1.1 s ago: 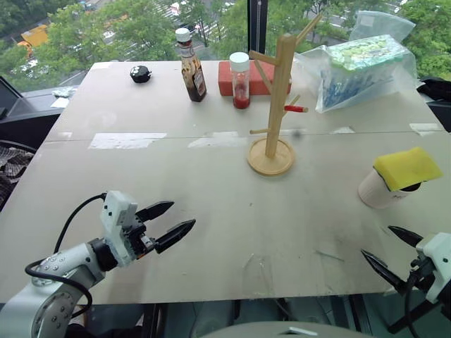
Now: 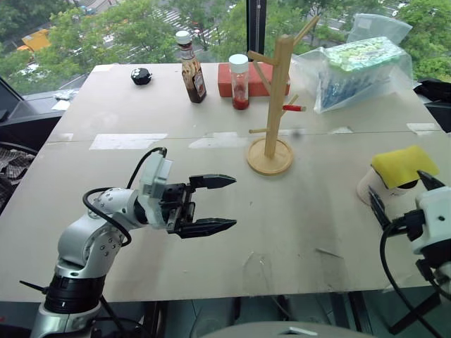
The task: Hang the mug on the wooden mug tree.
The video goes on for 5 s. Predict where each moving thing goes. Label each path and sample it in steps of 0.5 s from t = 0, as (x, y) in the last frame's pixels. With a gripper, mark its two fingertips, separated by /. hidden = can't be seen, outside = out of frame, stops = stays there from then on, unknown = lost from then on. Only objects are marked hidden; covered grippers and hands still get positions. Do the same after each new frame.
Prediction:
yellow sponge: (406, 167) (406, 167) (406, 162) (424, 168) (448, 186) (448, 197) (447, 198) hidden hidden (447, 198) hidden
pale pink mug: (388, 182) (388, 182) (388, 182) (386, 181) (385, 180) (385, 180) (385, 180) (379, 177) (368, 174) (362, 174) (361, 172)
left gripper: (236, 180)/(237, 222) (235, 180)/(237, 222) (234, 180)/(239, 222) (239, 179)/(243, 222) (245, 177)/(248, 222) (243, 181)/(244, 226) (229, 184)/(227, 230) (204, 183)/(197, 229) (180, 181)/(169, 226) (176, 181)/(165, 227) (170, 173)/(161, 220)
right gripper: (369, 186)/(417, 170) (372, 175)/(414, 163) (377, 169)/(404, 164) (405, 173)/(421, 171) (435, 186)/(448, 183) (412, 197)/(436, 190) (401, 193)/(429, 184) (393, 184)/(420, 174) (379, 175)/(403, 162) (375, 170)/(392, 159) (374, 167)/(377, 162)

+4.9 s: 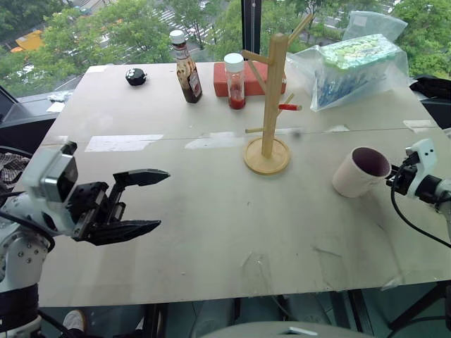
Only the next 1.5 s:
pale pink mug: (362, 172) (359, 171) (308, 142) (289, 133)
left gripper: (170, 175)/(161, 222) (171, 168)/(164, 213) (164, 127)/(167, 154) (162, 143)/(165, 171)
right gripper: (375, 168)/(378, 163) (373, 165)/(376, 161) (321, 120)/(323, 116) (303, 110)/(305, 106)

